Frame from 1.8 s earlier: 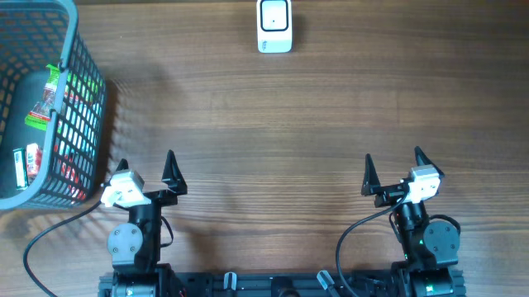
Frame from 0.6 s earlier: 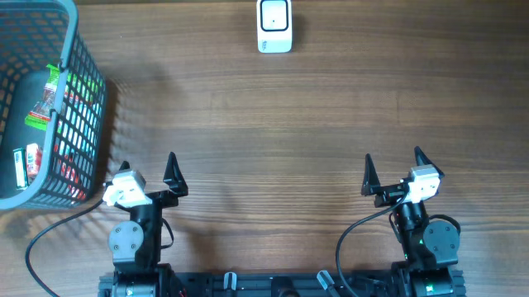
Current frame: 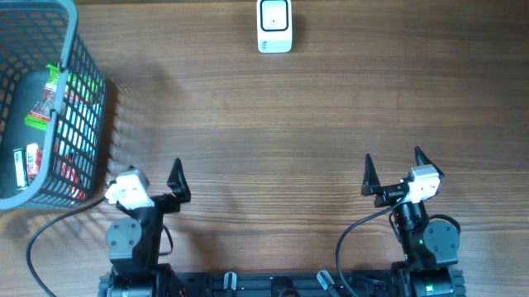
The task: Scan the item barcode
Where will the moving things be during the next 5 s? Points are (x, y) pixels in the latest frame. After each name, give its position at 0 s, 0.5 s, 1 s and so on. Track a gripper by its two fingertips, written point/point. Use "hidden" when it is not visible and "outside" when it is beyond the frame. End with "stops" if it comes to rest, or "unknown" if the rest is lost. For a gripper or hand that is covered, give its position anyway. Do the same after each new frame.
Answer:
teal packet: (74, 134) (74, 134) (74, 134) (74, 134) (74, 134) (74, 134) (74, 134) (49, 110) (15, 64) (129, 67) (248, 109)
robot's left gripper: (136, 166)/(177, 160) (103, 146)/(158, 142) (102, 47)/(150, 36) outside (18, 143)/(42, 115) (46, 135)/(64, 114) (79, 137)/(87, 128) (66, 123)/(69, 120) outside (137, 68)/(142, 65) (262, 117)/(266, 116)

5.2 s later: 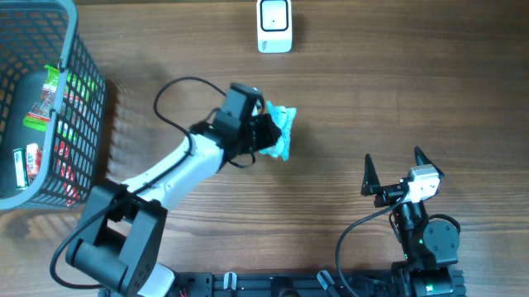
teal packet: (278, 130) (292, 148) stops
robot's left gripper: (275, 135)/(280, 133) (288, 154)/(303, 150) (284, 133)/(292, 133) (292, 160)/(292, 160) (288, 147)/(305, 149) (297, 135)/(297, 135) (300, 136)/(300, 136) (280, 131)/(280, 131) (279, 158)/(280, 158) (270, 161)/(270, 161) (286, 152)/(286, 152)

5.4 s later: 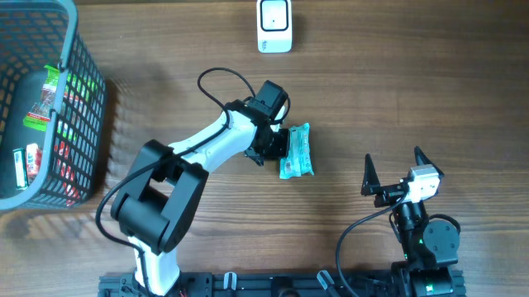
green snack bag: (59, 102) (59, 102) (59, 102) (59, 102) (59, 102) (63, 98) (35, 60) (19, 38) (178, 82) (242, 135) (250, 152)
robot's left gripper: (281, 155)/(283, 155) (175, 31)/(214, 23) outside (0, 105)/(35, 79) (38, 124)/(70, 105) (61, 114)/(67, 109) (37, 83)/(37, 83) outside (174, 88)/(174, 88) (237, 145)/(238, 145) (223, 141)/(257, 129)

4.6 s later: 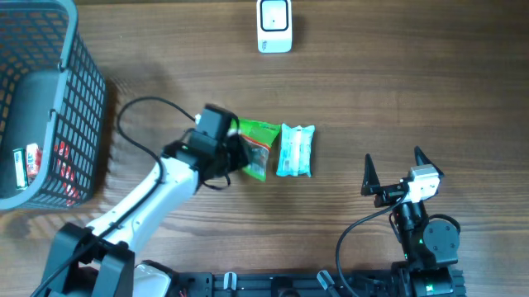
robot's left gripper: (235, 161)/(254, 153) (234, 130)/(247, 127) (243, 164)/(243, 164) (246, 155)/(253, 155) (258, 180)/(258, 180) (261, 178)/(264, 178) (262, 175)/(262, 175) (251, 175)/(251, 175) (255, 175)/(260, 175) (210, 134)/(217, 133) (214, 149)/(222, 147)

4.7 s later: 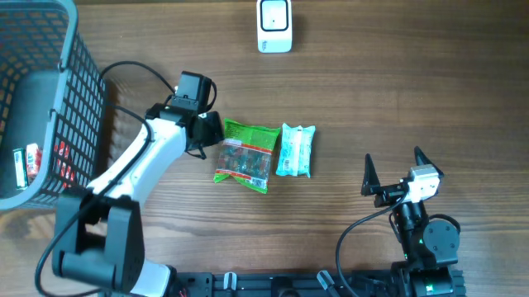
teal packet: (296, 150) (303, 152) (314, 153) (326, 154) stops
green snack bag: (247, 156) (257, 158) (270, 161) (283, 165) stops
robot's left gripper: (207, 137)/(214, 135) (220, 150)/(229, 148) (233, 155)/(247, 153) (250, 168)/(265, 165) (235, 143)/(248, 140) (1, 63)/(39, 28) outside/(9, 130) (5, 169)/(45, 144) (2, 177)/(41, 153) (16, 181)/(52, 158) (25, 179)/(53, 160)

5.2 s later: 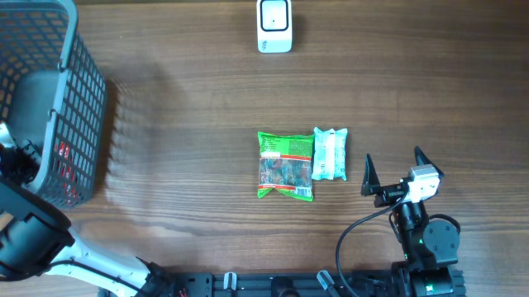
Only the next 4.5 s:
slim green and white box: hidden hidden (70, 64) (177, 97) (218, 118) (229, 127) stops
small red and white pack: hidden hidden (88, 64) (191, 97) (230, 118) (241, 128) stops
robot's left gripper: (29, 175)/(47, 163) outside/(5, 124) (26, 62)/(46, 54) (191, 101)/(205, 99) (236, 125)/(248, 124) (221, 136)/(252, 133) (200, 66)/(241, 59) outside/(20, 61) (39, 176)/(63, 146) (62, 174)/(72, 164)

